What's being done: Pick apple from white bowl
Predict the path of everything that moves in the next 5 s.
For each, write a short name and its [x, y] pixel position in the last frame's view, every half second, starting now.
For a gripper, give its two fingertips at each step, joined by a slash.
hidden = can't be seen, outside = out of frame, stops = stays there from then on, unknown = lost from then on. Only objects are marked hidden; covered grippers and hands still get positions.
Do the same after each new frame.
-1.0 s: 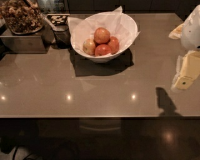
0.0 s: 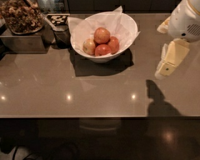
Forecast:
robot gripper: [158, 77]/[158, 30] [159, 76]/[160, 30] [149, 70]/[155, 27] [141, 60]/[149, 26] [140, 54]/[144, 35] [132, 50]/[135, 33] [124, 50]/[127, 25] [117, 44]/[119, 20] [110, 38]/[111, 15] [106, 35]/[108, 14] [104, 37]/[107, 18]

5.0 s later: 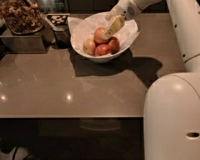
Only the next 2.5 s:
robot gripper: [104, 37]/[107, 18] [103, 40]/[106, 22] [101, 43]/[105, 25] [99, 44]/[103, 26] [98, 43]/[103, 27] [98, 41]/[103, 27]

